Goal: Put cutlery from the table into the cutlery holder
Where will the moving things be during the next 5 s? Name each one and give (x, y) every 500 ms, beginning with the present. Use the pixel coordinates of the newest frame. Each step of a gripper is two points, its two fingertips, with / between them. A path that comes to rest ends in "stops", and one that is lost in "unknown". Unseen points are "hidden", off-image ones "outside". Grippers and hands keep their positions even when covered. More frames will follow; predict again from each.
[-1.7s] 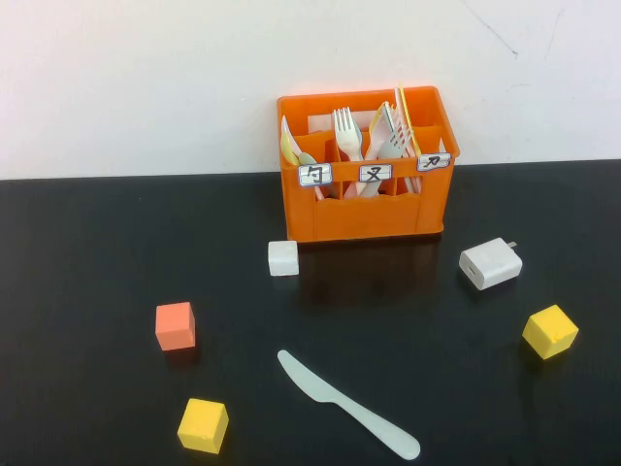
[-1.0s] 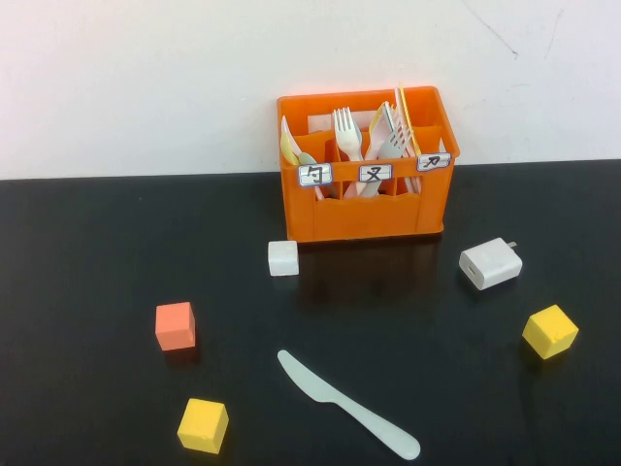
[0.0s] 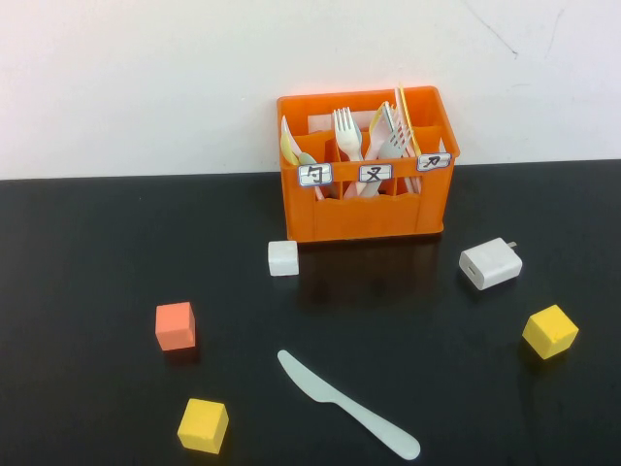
pale green plastic knife: (347, 404) (347, 404) (347, 404) (347, 404) (347, 404) (347, 404) (347, 404) (347, 404) (347, 404) (347, 404) (339, 384)
robot's left gripper: outside outside outside outside (59, 382)/(59, 382) (71, 390)/(71, 390) (77, 388)/(77, 388) (86, 386)/(86, 386) (96, 386)/(96, 386) (99, 385)/(99, 385) (102, 382)/(102, 382)
robot's right gripper: outside outside outside outside outside (507, 305)/(507, 305) (378, 369)/(378, 369) (366, 433)/(366, 425) (348, 433)/(355, 394) (348, 429)/(356, 390) (350, 413)/(353, 402)

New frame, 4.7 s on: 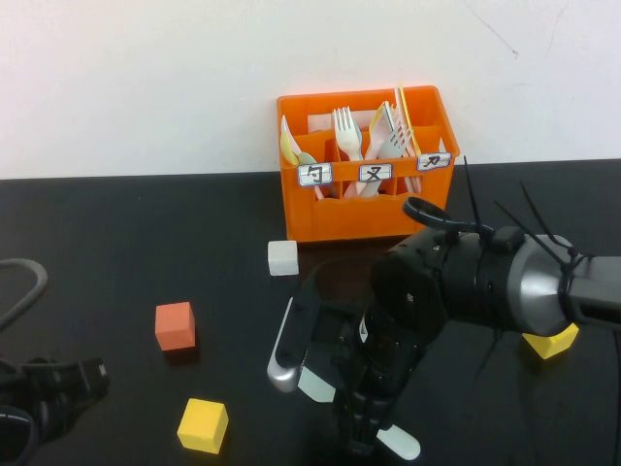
pale green plastic knife: (347, 404) (333, 371) (319, 339) (309, 288) (294, 210) (265, 128) (345, 50) (420, 19) (418, 75) (415, 130) (414, 133)
robot's left gripper: (101, 384)/(102, 384) (101, 379)/(101, 379) (101, 378)/(101, 378) (101, 378)/(101, 378) (102, 377)/(102, 377) (103, 373)/(103, 373) (103, 373)/(103, 373) (104, 373)/(104, 373) (106, 372)/(106, 372) (106, 372)/(106, 372) (105, 324)/(105, 324)
robot's right gripper: (348, 427)/(356, 391) (349, 412)/(351, 400) (329, 367)/(334, 356) (311, 289)/(318, 280) (302, 234)/(310, 225) (270, 146)/(280, 137) (331, 55)/(343, 49) (415, 10)/(427, 6) (410, 67)/(420, 62) (393, 101)/(423, 88) (425, 29)/(428, 27)

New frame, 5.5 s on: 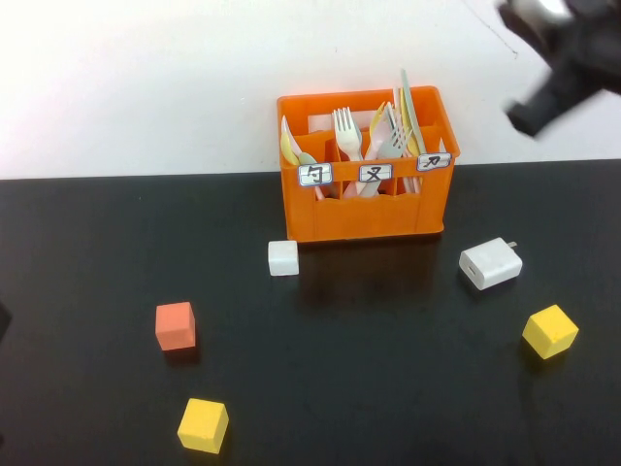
robot's left gripper: outside outside outside (28, 377)/(28, 377) (59, 412)/(59, 412) (25, 432)/(25, 432) outside outside stops
robot's right gripper: (512, 11)/(512, 11) outside outside outside outside outside outside outside outside outside outside

